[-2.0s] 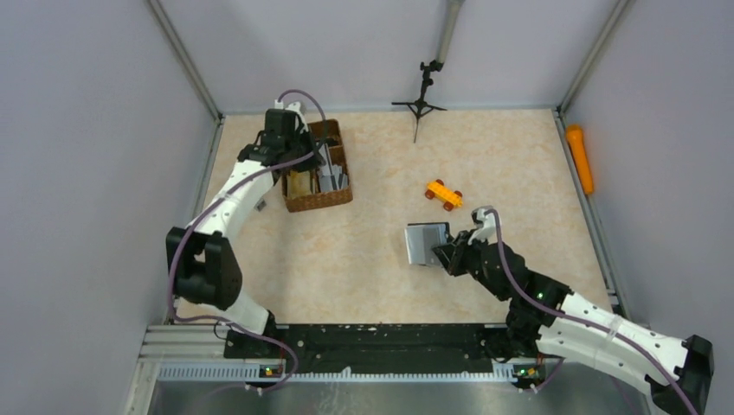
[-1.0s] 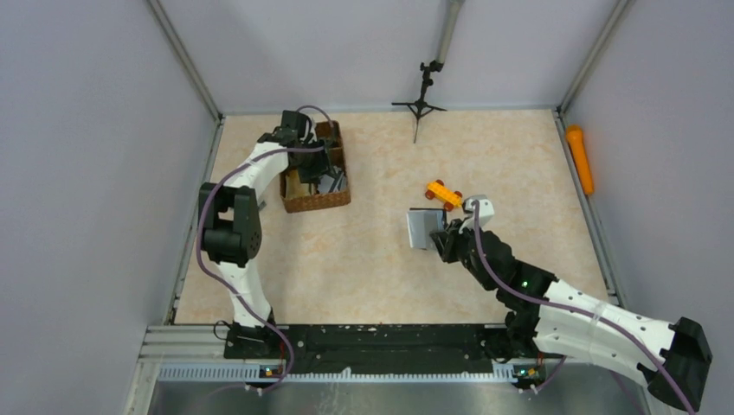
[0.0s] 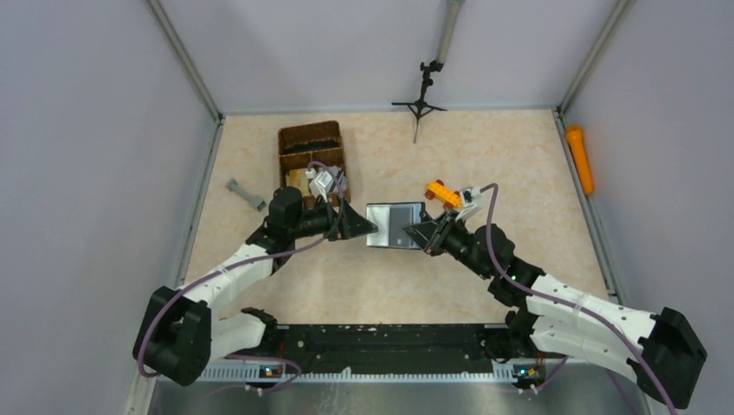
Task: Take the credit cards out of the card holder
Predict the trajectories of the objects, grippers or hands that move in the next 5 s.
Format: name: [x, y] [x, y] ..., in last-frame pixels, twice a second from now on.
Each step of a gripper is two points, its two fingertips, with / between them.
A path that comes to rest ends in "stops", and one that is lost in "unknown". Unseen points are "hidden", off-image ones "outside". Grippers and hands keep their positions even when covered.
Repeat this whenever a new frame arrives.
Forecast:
black card holder with clear sleeves: [396, 226] [393, 236] [393, 247] [393, 258] stops
robot's left gripper: [363, 229]/[376, 226] [375, 225]/[375, 225] [381, 246]/[381, 246] [380, 258]/[380, 258] [380, 258]/[380, 258] [381, 259]/[381, 259] [382, 259]/[382, 259] stops
robot's right gripper: [404, 226]/[404, 226] [398, 230]/[399, 231] [405, 247]/[409, 247] [403, 266]/[412, 266] [409, 277]/[416, 277] [413, 281]/[417, 281] [411, 278]/[417, 278] [408, 273]/[413, 274] [401, 271]/[407, 271] [400, 263]/[402, 263] [398, 265]/[407, 265]

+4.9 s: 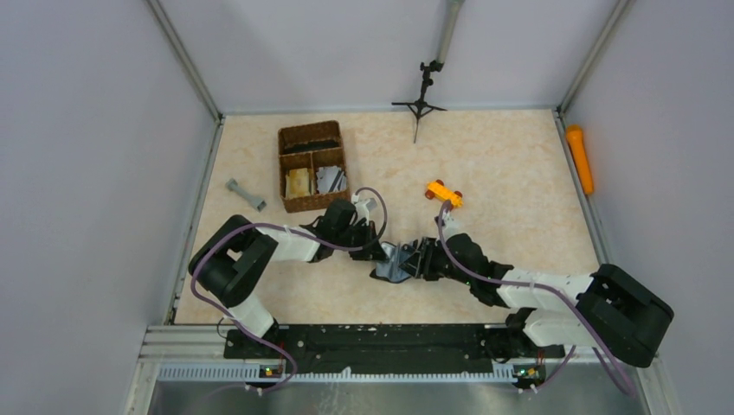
robot's left gripper: [388, 260]/[388, 260] [388, 260]/[388, 260] [388, 260]/[388, 260] [388, 261]/[388, 261] [388, 261]/[388, 261] [389, 261]/[389, 261] [391, 263]/[391, 263] [392, 263]/[392, 263] [389, 264]/[393, 264] [366, 264]/[388, 264] [368, 264]/[382, 263]

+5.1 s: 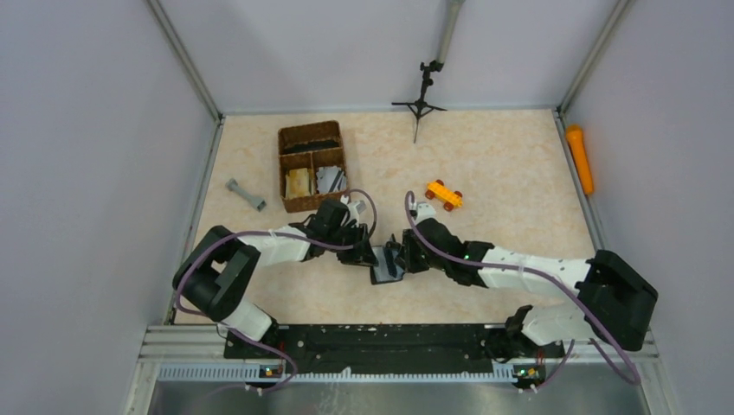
black card holder with clear sleeves: [387, 263] [384, 264] [392, 250] [400, 235] [402, 225] [397, 222] [395, 225] [397, 228] [396, 228] [401, 230] [405, 232]
black credit card: [390, 261] [384, 263] [385, 250] [389, 236] [389, 227] [384, 222] [381, 224] [382, 226] [380, 227] [386, 229] [391, 232]
robot's left gripper: [371, 264]/[377, 264] [370, 264]/[374, 264] [349, 269]/[360, 266] [359, 252]/[369, 247] [371, 236]/[371, 226] [375, 233]/[373, 222] [379, 227]/[378, 226] [379, 227]/[379, 227] [380, 229]/[380, 229] [375, 236]/[376, 231] [370, 242]/[375, 241]
robot's right gripper: [396, 260]/[397, 260] [391, 258]/[392, 258] [409, 245]/[410, 245] [417, 237]/[417, 237] [416, 228]/[416, 228] [416, 223]/[416, 224] [414, 229]/[414, 229] [412, 231]/[417, 233] [409, 235]/[409, 235] [412, 236]/[413, 236] [414, 237]/[415, 238]

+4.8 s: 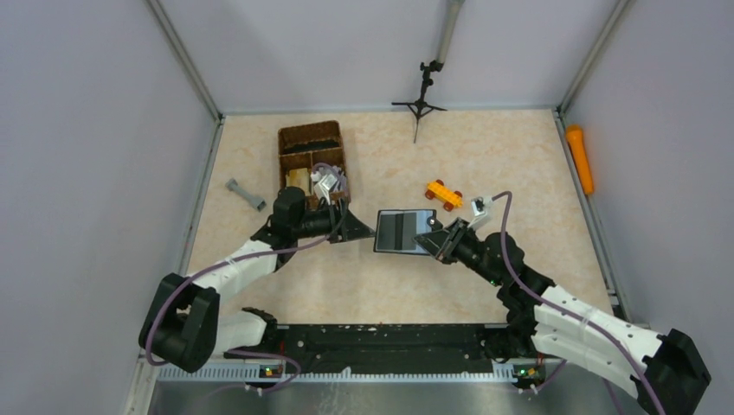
black card holder with clear sleeves: [405, 232] [405, 233] [408, 230] [398, 229] [408, 231] [418, 231] [425, 226] [431, 225] [432, 226] [428, 228] [421, 226]
black credit card: [391, 232] [391, 233] [397, 229] [382, 228] [375, 217] [361, 185] hidden hidden hidden hidden hidden
dark grey credit card: hidden hidden hidden hidden [396, 232] [402, 231] [409, 226] [415, 225] [416, 228] [413, 230] [405, 229]
robot's left gripper: [368, 234]/[374, 233] [383, 244]/[390, 243] [392, 236]/[394, 235] [393, 232]/[393, 232] [379, 227]/[379, 227] [345, 178]/[345, 178] [306, 162]/[306, 162] [306, 141]/[306, 141] [307, 141]/[307, 141] [305, 133]/[307, 141] [309, 124]/[315, 137]
robot's right gripper: [415, 236]/[415, 236] [412, 238]/[413, 238] [408, 235]/[409, 235] [407, 234]/[408, 235] [416, 235]/[417, 236] [424, 234]/[425, 234] [431, 234]/[433, 234] [439, 231]/[440, 230] [437, 232]/[438, 232] [435, 233]/[436, 233] [430, 236]/[431, 236]

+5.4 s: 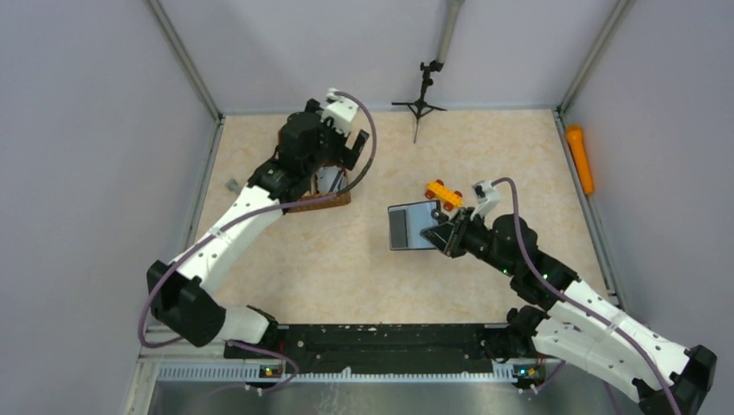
black card holder with clear sleeves: [415, 225] [414, 226] [409, 230] [406, 227] [403, 225] stops
dark grey credit card: [398, 228] [397, 227] [392, 230] [386, 226] [383, 224] [384, 225] [382, 228] [385, 224] [388, 226] stops
robot's left gripper: [329, 124]/[359, 143] [356, 197]/[376, 198] [373, 224]/[383, 222] [377, 228]/[384, 224] [378, 223]/[378, 223] [379, 224]/[379, 224] [377, 228]/[377, 228] [380, 223]/[380, 223] [382, 225]/[382, 225] stops
robot's right gripper: [423, 231]/[424, 230] [423, 231]/[424, 231] [419, 235]/[420, 235] [416, 232]/[417, 232] [416, 231]/[417, 231] [420, 229]/[428, 231] [425, 220]/[430, 219] [404, 234]/[408, 233] [400, 231]/[401, 231] [403, 227]/[404, 227] [406, 227]/[406, 227]

